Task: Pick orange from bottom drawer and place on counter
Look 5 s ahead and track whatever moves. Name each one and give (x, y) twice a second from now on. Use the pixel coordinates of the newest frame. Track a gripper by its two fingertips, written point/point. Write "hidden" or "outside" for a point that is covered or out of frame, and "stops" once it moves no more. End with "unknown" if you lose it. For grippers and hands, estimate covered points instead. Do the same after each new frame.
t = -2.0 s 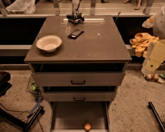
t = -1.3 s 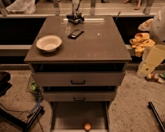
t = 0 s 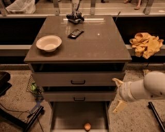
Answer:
robot gripper: (113, 79)/(113, 112) (112, 82)/(111, 114) (110, 87)/(109, 119) (105, 98)/(104, 129) (99, 105)/(100, 131) (96, 106)/(97, 131) (95, 107)/(97, 131) (91, 109)/(94, 131) (86, 112)/(89, 131) (85, 114)/(88, 131) (83, 118)/(86, 131)

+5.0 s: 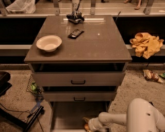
robot gripper: (83, 118)/(86, 131) (82, 124)/(84, 131) (82, 128)/(83, 130) (82, 128)/(82, 130) (82, 125)/(84, 131) (82, 120)/(86, 131) (82, 118)/(87, 131) (85, 115)/(90, 131) (86, 116)/(90, 131) (85, 120)/(88, 131) (85, 124)/(86, 131)

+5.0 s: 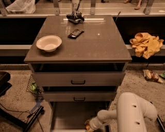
orange: (89, 127) (89, 127) (89, 125) (90, 121) (96, 111) (105, 107) (115, 105) (118, 105) (120, 101) (122, 91) (125, 73)
robot gripper: (85, 124)/(86, 131) (85, 125)/(86, 131) (85, 122)/(86, 129) (86, 118)/(86, 126) (92, 108)/(92, 115) (101, 104)/(101, 110) (110, 101)/(111, 109) (114, 101)/(114, 110) (115, 96)/(115, 104) (117, 86)/(116, 93) (120, 67)/(118, 74)

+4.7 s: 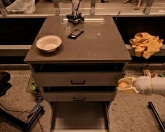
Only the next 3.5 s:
orange: (123, 87) (126, 66) (121, 53) (112, 46) (108, 42) (106, 41) stops
robot gripper: (118, 82)/(117, 88) (121, 60)/(119, 67) (117, 48)/(114, 55) (109, 41)/(106, 47) (104, 37)/(101, 43) (102, 36)/(100, 42) (102, 36)/(99, 42) (101, 36)/(98, 43)

